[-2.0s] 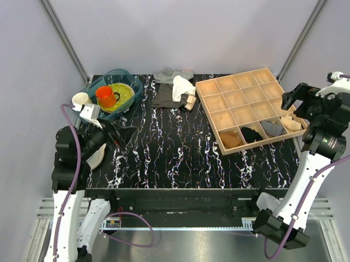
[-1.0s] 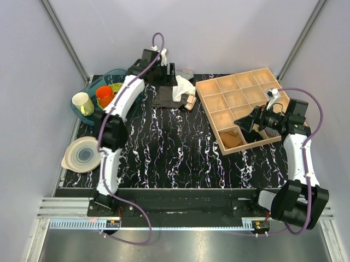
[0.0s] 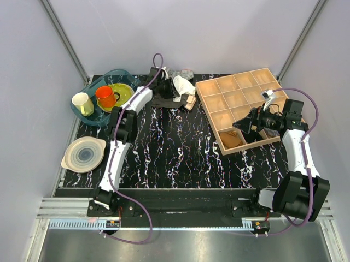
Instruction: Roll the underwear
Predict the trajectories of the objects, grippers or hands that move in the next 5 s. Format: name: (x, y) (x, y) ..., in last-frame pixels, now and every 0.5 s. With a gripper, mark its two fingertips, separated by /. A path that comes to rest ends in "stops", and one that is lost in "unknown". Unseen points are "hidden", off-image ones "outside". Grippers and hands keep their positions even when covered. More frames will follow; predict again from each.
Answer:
white underwear: (182, 88) (183, 87) (174, 88) (180, 159) (170, 160) (167, 160) (165, 152) (167, 135) (167, 132) (163, 134) (165, 136)
robot's left gripper: (176, 96)/(179, 95) (176, 88)/(176, 88) (178, 74)/(178, 74) (163, 152)/(163, 152) (138, 135)/(148, 137) (123, 133)/(137, 136) (122, 133)/(136, 136) (129, 134)/(143, 138) (138, 141)/(150, 146) (127, 133)/(142, 139) (127, 133)/(142, 139)
robot's right gripper: (233, 125)/(242, 120) (234, 125)/(243, 120) (234, 126)/(243, 118) (218, 139)/(224, 126) (196, 176)/(191, 161) (184, 180)/(182, 175) (174, 165)/(174, 165) (190, 131)/(195, 120) (187, 144)/(185, 132) (180, 138)/(174, 128) (181, 139)/(181, 139)

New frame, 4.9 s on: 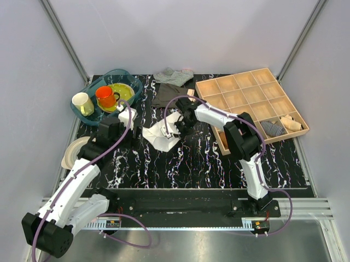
white underwear: (163, 133) (174, 147) (181, 156) (181, 156) (181, 156) (182, 155) (182, 145) stops
robot's left gripper: (127, 134)/(142, 139) (129, 133)/(143, 139) (130, 134)/(144, 140) (130, 134)/(144, 140) (130, 134)/(145, 140) (130, 134)/(145, 140) (130, 134)/(145, 140) (132, 135)/(146, 141) (148, 135)/(160, 137) (156, 120)/(166, 121) (163, 115)/(170, 115)
robot's right gripper: (180, 138)/(180, 138) (195, 172)/(192, 166) (198, 157)/(197, 152) (198, 155)/(196, 150) (198, 155)/(197, 153) (197, 149)/(197, 149) (185, 108)/(186, 102) (198, 153)/(195, 145) (196, 142)/(194, 135) (190, 116)/(190, 110) (191, 120)/(191, 115)

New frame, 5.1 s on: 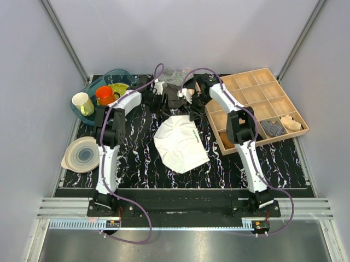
white underwear: (180, 145) (180, 145) (180, 145) (180, 145) (180, 144) (180, 144) (181, 147) (182, 151) (182, 153) stops
robot's left gripper: (164, 114)/(171, 115) (170, 115)/(175, 115) (169, 115)/(173, 116) (170, 116)/(171, 117) (171, 117)/(171, 117) (169, 115)/(169, 115) (170, 124)/(170, 124) (175, 135)/(175, 135) (181, 142)/(181, 142) (183, 150)/(183, 150) (185, 156)/(185, 156)
robot's right gripper: (191, 121)/(191, 116) (191, 120)/(191, 117) (190, 119)/(190, 116) (190, 118)/(190, 116) (189, 116)/(189, 116) (189, 117)/(189, 117) (192, 120)/(192, 120) (196, 133)/(196, 133) (200, 138)/(200, 138) (204, 144)/(204, 144) (207, 151)/(207, 151)

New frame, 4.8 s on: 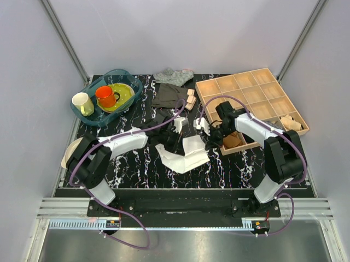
robot's left gripper: (185, 154)/(185, 154) (186, 157)/(186, 157) (187, 162)/(187, 162) (187, 167)/(190, 169) (176, 143)/(177, 143) (167, 152)/(167, 152) (162, 141)/(167, 142) (153, 131)/(166, 142) (176, 164)/(181, 180) (188, 165)/(190, 179) (192, 166)/(193, 177)
robot's right gripper: (206, 149)/(206, 149) (207, 153)/(207, 153) (209, 158)/(209, 158) (212, 163)/(211, 159) (202, 156)/(202, 154) (203, 158)/(203, 157) (202, 156)/(201, 152) (206, 165)/(200, 155) (209, 170)/(204, 163) stops

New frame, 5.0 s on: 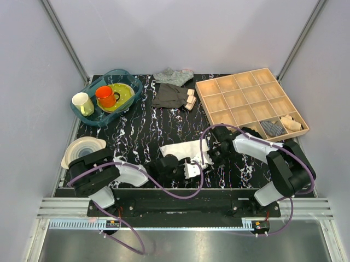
robot's left gripper: (192, 167)/(193, 177) (190, 166)/(193, 177) (190, 165)/(192, 176) (190, 167)/(192, 174) (191, 170)/(191, 170) (188, 168)/(188, 168) (187, 161)/(187, 161) (186, 147)/(186, 147) (185, 147)/(185, 147) (177, 136)/(181, 140) (160, 135)/(167, 137)
robot's right gripper: (210, 169)/(206, 163) (210, 168)/(206, 163) (209, 168)/(206, 163) (209, 168)/(206, 163) (209, 167)/(207, 164) (207, 164)/(207, 164) (204, 156)/(204, 156) (203, 147)/(203, 147) (203, 144)/(203, 144) (203, 140)/(203, 136) (192, 135)/(193, 125)

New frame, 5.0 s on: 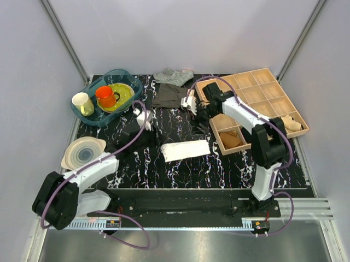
white underwear: (186, 150) (186, 150) (185, 148) (178, 143) (173, 139) (171, 138) (171, 138) (171, 139) stops
robot's left gripper: (160, 136)/(167, 138) (163, 155)/(171, 154) (165, 150)/(167, 150) (157, 137)/(158, 137) (148, 131)/(153, 131) (133, 126)/(141, 125) (141, 141)/(147, 140) (143, 141)/(148, 140) (146, 142)/(152, 141) (165, 149)/(173, 156) (165, 148)/(177, 157)
robot's right gripper: (192, 135)/(193, 125) (193, 141)/(194, 134) (194, 145)/(195, 137) (198, 149)/(195, 139) (202, 155)/(191, 141) (191, 143)/(187, 137) (193, 138)/(192, 135) (192, 142)/(191, 139) (191, 151)/(190, 147) (199, 152)/(193, 136) (194, 145)/(191, 129)

